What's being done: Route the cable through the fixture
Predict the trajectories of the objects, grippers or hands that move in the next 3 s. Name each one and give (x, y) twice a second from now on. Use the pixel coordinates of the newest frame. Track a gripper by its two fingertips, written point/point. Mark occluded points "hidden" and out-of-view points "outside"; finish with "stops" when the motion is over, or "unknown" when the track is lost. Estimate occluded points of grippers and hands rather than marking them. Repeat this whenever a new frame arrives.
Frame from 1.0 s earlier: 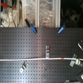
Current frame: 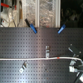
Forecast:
white cable with red mark: (41, 59) (40, 60) (38, 60) (37, 60) (37, 60) (37, 60) (34, 60)
robot's right gripper: (79, 61)/(80, 60) (73, 59)/(74, 58) (69, 59)/(70, 58) (68, 60)/(68, 59) (68, 60)/(68, 59) (69, 59)/(69, 58) (63, 58)/(63, 57)

